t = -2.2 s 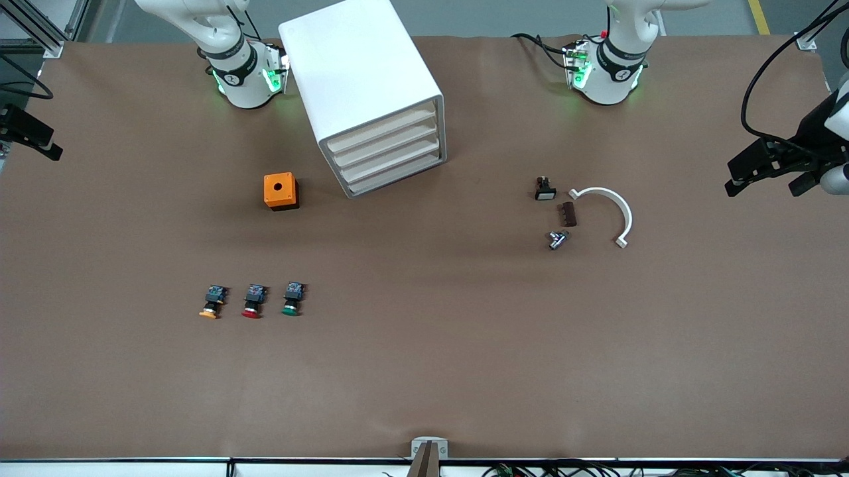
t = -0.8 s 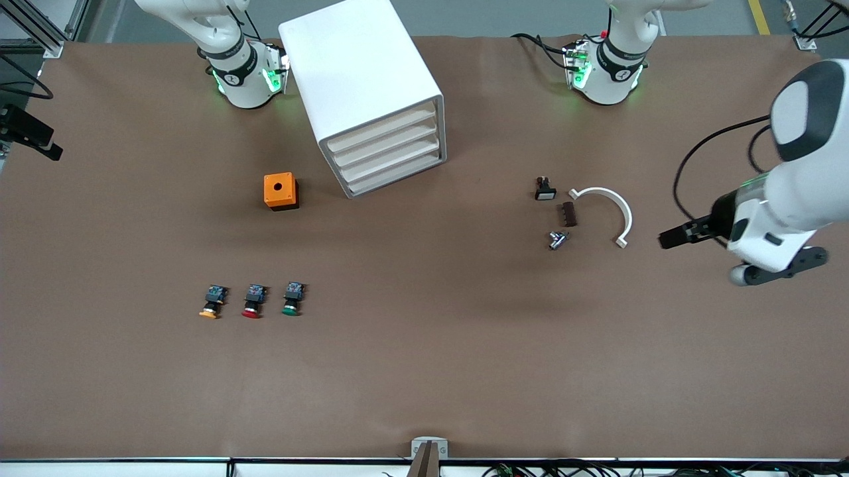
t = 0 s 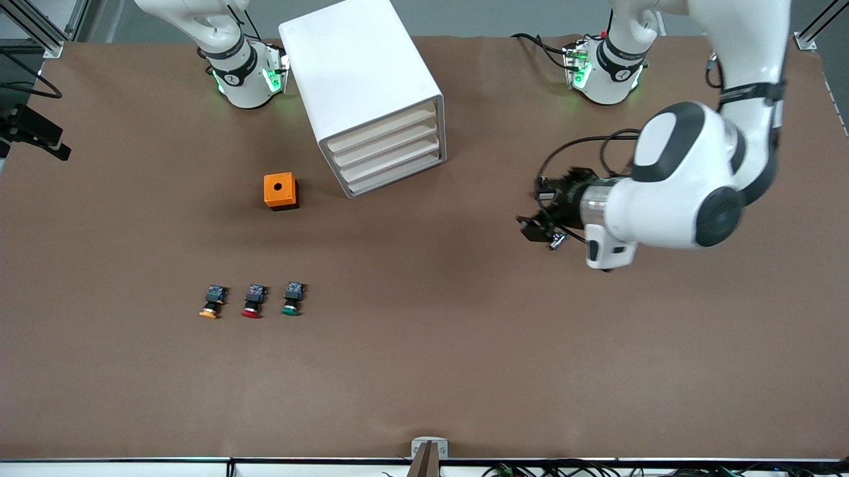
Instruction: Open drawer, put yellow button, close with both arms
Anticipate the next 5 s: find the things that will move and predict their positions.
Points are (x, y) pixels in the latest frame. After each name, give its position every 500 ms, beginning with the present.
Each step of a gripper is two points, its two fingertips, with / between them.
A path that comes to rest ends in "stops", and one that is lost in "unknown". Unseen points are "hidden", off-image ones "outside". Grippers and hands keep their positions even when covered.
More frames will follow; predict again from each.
white top drawer: (363, 82) (363, 82) (363, 82) (363, 82) (363, 82) (363, 83) (372, 102) (380, 120) (387, 137) (390, 143) (390, 143)
robot's left gripper: (521, 221)/(549, 186) (453, 167)/(472, 128) (430, 158)/(436, 127) (420, 142)/(420, 126) (409, 119)/(408, 105) (406, 108)/(406, 106) (412, 118)/(412, 117) (432, 152)/(432, 150) (441, 167)/(441, 163) (438, 190)/(453, 163) (458, 224)/(482, 189)
robot's right gripper: (9, 153)/(66, 156) (10, 152)/(67, 155) (17, 153)/(72, 156) (40, 179)/(92, 181) (50, 207)/(100, 211) (75, 255)/(121, 259) (115, 285)/(155, 291) (155, 301)/(191, 308) (176, 305)/(209, 313) (186, 301)/(219, 309) (191, 299)/(223, 307)

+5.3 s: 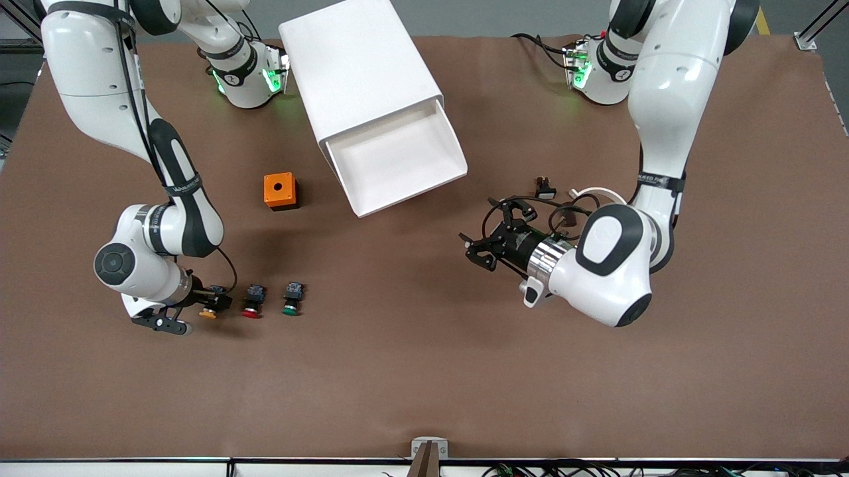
yellow push button: (214, 301) (214, 301) (206, 298) (214, 275) (243, 236) (320, 196) (393, 163) (406, 161) (405, 168) stops
robot's left gripper: (462, 235)/(488, 202) (464, 253)/(496, 225) (458, 267)/(493, 242) (441, 258)/(476, 235) (443, 261)/(478, 238) (444, 260)/(478, 237) (444, 251)/(479, 229) (442, 235)/(479, 217) (442, 235)/(479, 216) (441, 234)/(477, 215) (417, 212)/(454, 195)
robot's right gripper: (193, 296)/(225, 304) (209, 295)/(224, 299) (204, 292)/(219, 295) (206, 268)/(221, 274) (247, 224)/(262, 233) (328, 182)/(342, 193) (403, 149)/(414, 161) (414, 150)/(424, 163) (405, 142)/(429, 169) (307, 162)/(349, 179) (159, 204)/(210, 205)

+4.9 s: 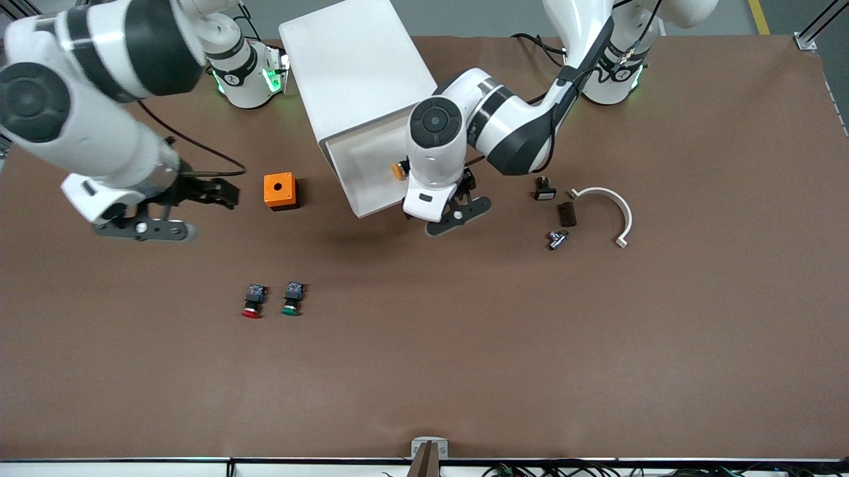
white top drawer: (390, 143) (386, 135) (381, 126) (374, 108) (367, 91) (363, 83) stops
robot's left gripper: (421, 215)/(457, 198) (407, 207)/(443, 191) (393, 193)/(429, 178) (377, 171)/(412, 155) (369, 159)/(402, 141) (366, 153)/(397, 134) (370, 167)/(401, 147) (434, 212)/(468, 187) (596, 197)/(636, 175) (677, 177)/(722, 164) (715, 167)/(761, 160)
robot's right gripper: (180, 201)/(231, 203) (60, 210)/(113, 210) (45, 209)/(98, 210) (27, 209)/(83, 210) (33, 199)/(89, 199) (12, 172)/(70, 173) (14, 164)/(73, 165) (44, 162)/(100, 165) (31, 167)/(87, 170) (12, 162)/(69, 168) (20, 156)/(76, 162)

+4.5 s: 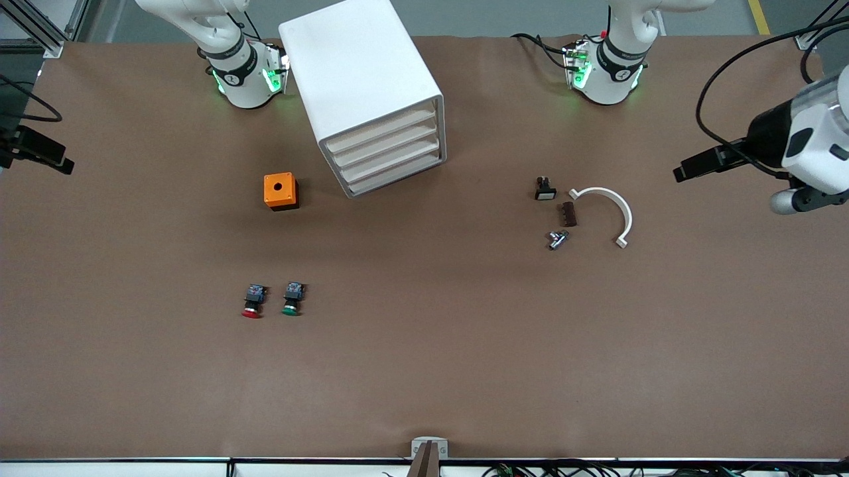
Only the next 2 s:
robot's left gripper: (674, 177)/(719, 164) (715, 167)/(761, 160) (714, 161)/(758, 155) (739, 183)/(789, 176) (735, 190)/(786, 184)
robot's right gripper: (13, 163)/(70, 169) (20, 156)/(75, 162) (26, 155)/(82, 159) (32, 148)/(86, 152) (32, 146)/(86, 150)

